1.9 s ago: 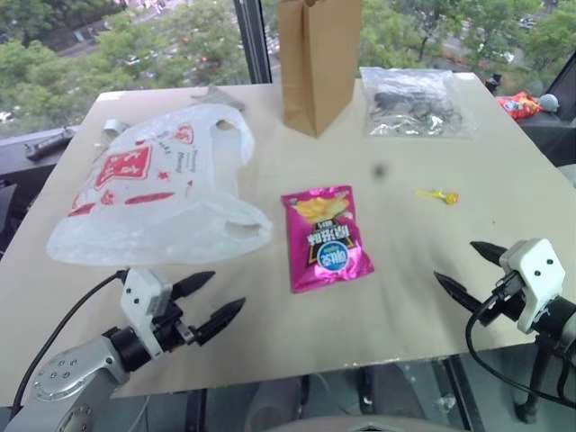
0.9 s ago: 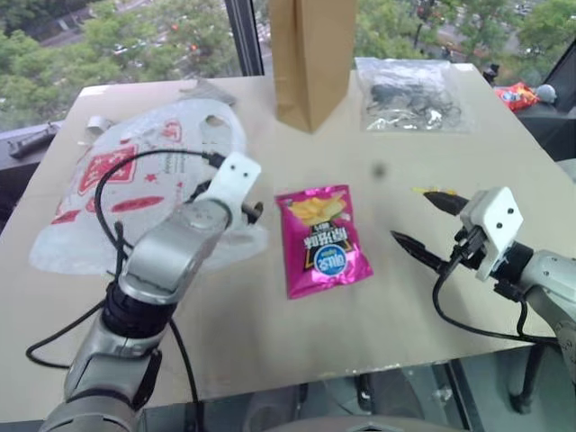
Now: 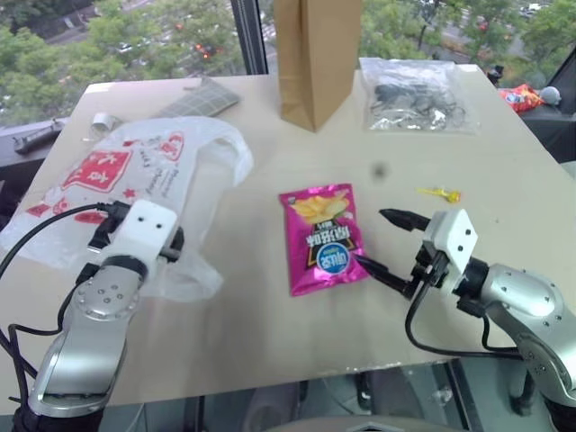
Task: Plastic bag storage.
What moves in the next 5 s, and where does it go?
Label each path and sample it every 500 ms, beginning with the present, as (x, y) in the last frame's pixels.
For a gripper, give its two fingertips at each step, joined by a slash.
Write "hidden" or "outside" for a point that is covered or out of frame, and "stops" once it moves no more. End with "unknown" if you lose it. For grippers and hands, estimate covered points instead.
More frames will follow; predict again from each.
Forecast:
white plastic bag with red print: (137, 202) (137, 202) (137, 199) (136, 194) (142, 192) (160, 189) (177, 186) (197, 183) (217, 186) (233, 196) (238, 200)
pink chip packet: (326, 239) (326, 239) (326, 239) (326, 239) (325, 238) (324, 238) (323, 238) (322, 238) (329, 228) (307, 218) (286, 233)
left gripper: (126, 214)/(180, 228) (141, 209)/(198, 220) (158, 203)/(202, 219) (152, 197)/(185, 208) (172, 171)/(196, 171) (188, 155)/(205, 156) (203, 139)/(213, 141) (220, 133)/(226, 136) (232, 143)/(236, 146) (249, 154)/(251, 156) (257, 154)/(258, 156)
right gripper: (352, 255)/(379, 211) (337, 250)/(363, 199) (337, 239)/(365, 192) (335, 238)/(363, 190) (336, 238)/(364, 193) (339, 240)/(367, 202) (342, 243)/(370, 212) (333, 244)/(353, 235) (342, 234)/(348, 235) (321, 221)/(325, 224) (298, 230)/(301, 234)

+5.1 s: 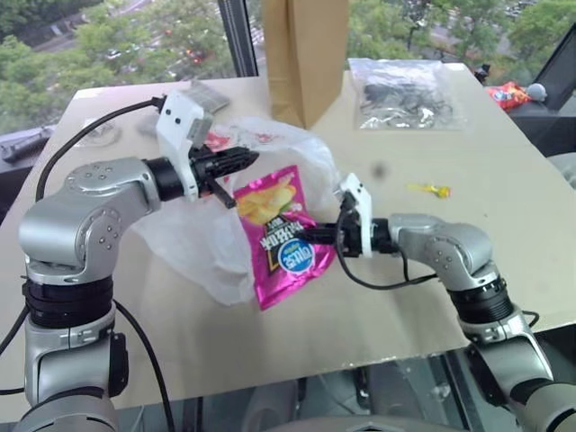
white plastic bag with red print: (239, 201) (247, 201) (249, 194) (254, 192) (258, 189) (261, 187) (259, 185) (252, 186) (246, 191) stops
pink chip packet: (283, 237) (268, 187) (262, 186) (264, 186) (267, 185) (268, 184) (267, 184) (264, 184) (259, 185) (257, 187) (255, 189)
yellow lollipop: (436, 192) (428, 189) (428, 189) (431, 190) (434, 190) (428, 192) (389, 200) (321, 193) (290, 161) (297, 176) (305, 190)
left gripper: (257, 153)/(259, 156) (280, 179)/(282, 182) (271, 157)/(273, 160) (270, 150)/(272, 153) (269, 143)/(271, 146) (266, 135)/(268, 139) (267, 131)/(269, 135) (267, 129)/(269, 133) (277, 139)/(279, 143) (257, 198)/(263, 209) (237, 257)/(248, 275)
right gripper: (293, 233)/(297, 237) (273, 183)/(275, 186) (269, 185)/(289, 168) (328, 191)/(346, 173) (386, 198)/(404, 177) (416, 193)/(430, 180) (379, 200)/(386, 192) (314, 195)/(318, 189) (275, 164)/(287, 150) (304, 169)/(319, 156) (332, 174)/(350, 162)

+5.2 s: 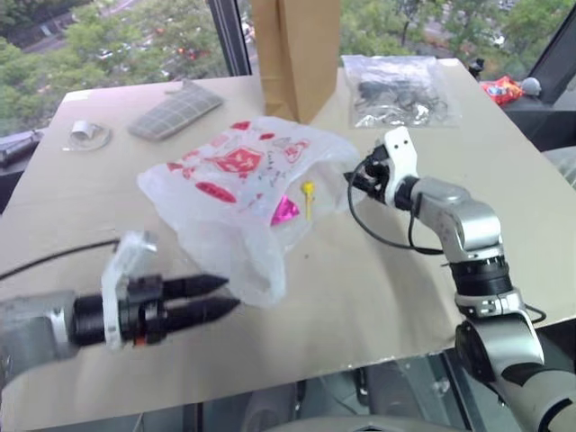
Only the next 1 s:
white plastic bag with red print: (246, 196) (251, 185) (320, 108)
pink chip packet: (255, 190) (258, 188) (334, 154)
left gripper: (229, 281)/(241, 301) (290, 254)/(298, 263) (233, 48)/(237, 49)
right gripper: (343, 175)/(363, 164) (350, 158)/(356, 166) (423, 31)/(427, 32)

